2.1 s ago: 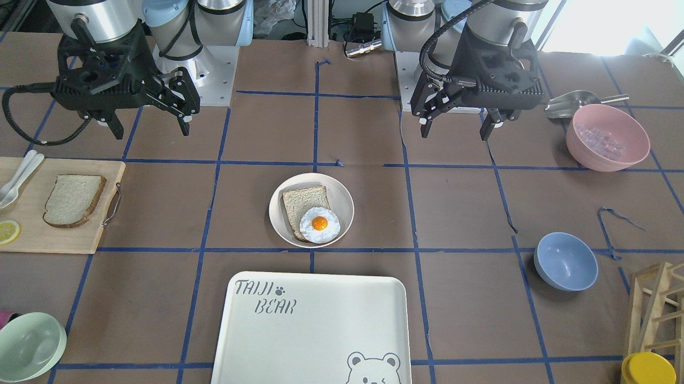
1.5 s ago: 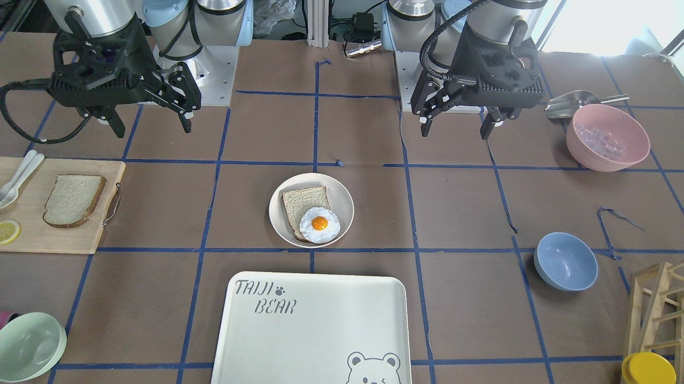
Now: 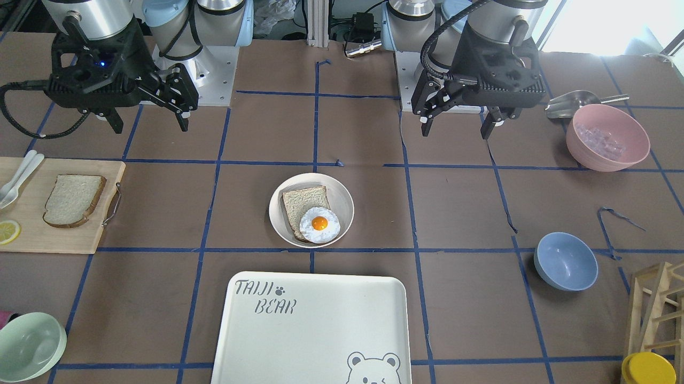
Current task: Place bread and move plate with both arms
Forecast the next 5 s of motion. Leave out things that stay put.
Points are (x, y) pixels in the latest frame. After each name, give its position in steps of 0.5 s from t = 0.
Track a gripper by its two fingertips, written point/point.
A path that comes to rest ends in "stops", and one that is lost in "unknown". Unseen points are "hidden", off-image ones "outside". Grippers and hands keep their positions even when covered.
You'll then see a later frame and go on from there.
robot's right gripper: (184, 127)/(124, 129) (184, 129)/(125, 131) (152, 138)/(92, 133) (127, 159)/(75, 151) (108, 185)/(64, 178) (107, 192)/(65, 187) (106, 193)/(65, 188) (104, 193)/(67, 187) (96, 191)/(78, 189) (85, 189)/(81, 189) (66, 182)/(61, 181)

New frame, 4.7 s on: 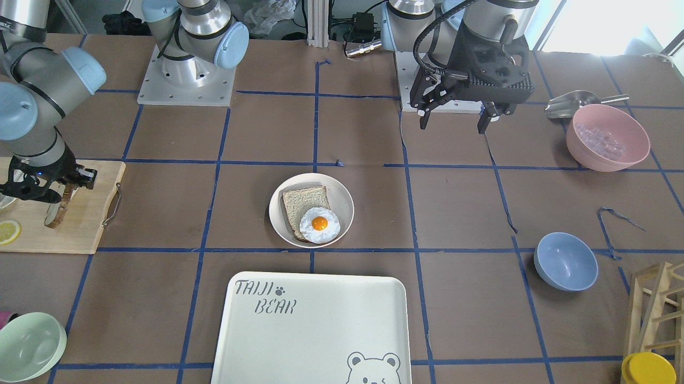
bread slice with brown crust: (59, 204) (90, 204) (146, 206) (216, 209) (278, 211) (282, 213) (285, 215) (291, 216) (300, 214) (309, 213) (313, 212)
robot's left gripper: (477, 130)/(424, 126) (476, 129)/(423, 126) (475, 129)/(423, 126) (475, 130)/(422, 126) (475, 130)/(422, 126) (475, 129)/(422, 126) (475, 130)/(422, 126) (475, 130)/(422, 126) (476, 130)/(423, 126) (474, 132)/(421, 128) (455, 147)/(407, 142)
robot's right gripper: (77, 186)/(73, 186) (75, 180)/(70, 179) (187, 180)/(183, 179) (271, 186)/(267, 185) (283, 187)/(280, 186) (287, 192)/(283, 191) (286, 191)/(283, 191) (295, 189)/(288, 187) (311, 189)/(282, 182) (325, 194)/(285, 185) (257, 201)/(207, 198)

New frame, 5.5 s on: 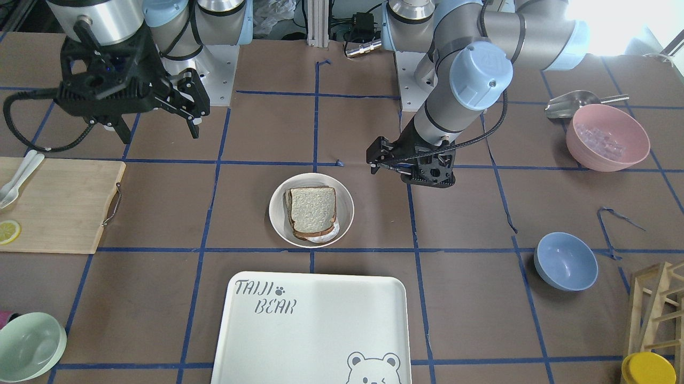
bread slice with brown crust: (312, 210) (312, 210) (312, 210) (311, 209) (310, 210) (320, 237) (329, 265) (335, 288) (332, 302) (329, 317) (327, 327)
round white plate: (311, 210) (311, 210) (311, 210) (310, 209) (309, 211) (317, 239) (326, 267) (330, 291) (328, 305) (326, 319) (324, 329)
pale bread slice: (307, 211) (307, 211) (307, 211) (306, 210) (306, 212) (314, 240) (322, 268) (326, 292) (324, 306) (322, 321) (321, 331)
fried egg: (320, 225) (320, 225) (320, 225) (318, 224) (316, 226) (327, 256) (337, 285) (343, 309) (341, 323) (338, 338) (337, 348)
robot's left gripper: (413, 175)/(373, 170) (386, 191)/(352, 188) (373, 203)/(343, 202) (354, 204)/(340, 203) (347, 204)/(346, 204) (356, 212)/(355, 212) (367, 239)/(366, 239) (376, 285)/(375, 285) (372, 305)/(371, 305) (366, 310)/(364, 311) (384, 287)/(355, 294)
robot's right gripper: (195, 138)/(134, 143) (194, 124)/(134, 128) (195, 129)/(135, 133) stops

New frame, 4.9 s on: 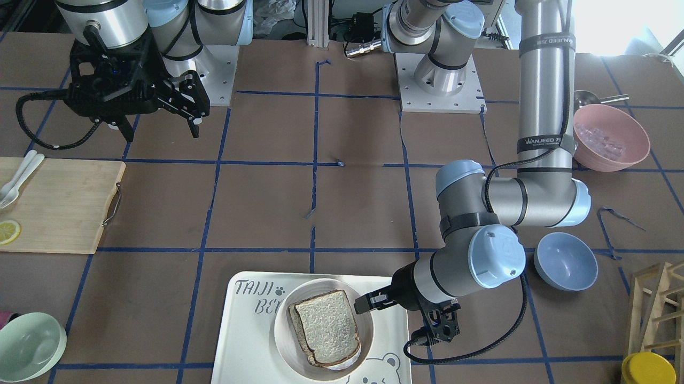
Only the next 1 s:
robot's left gripper: (378, 300)/(357, 307) (400, 228)/(361, 236) (432, 140)/(389, 146)

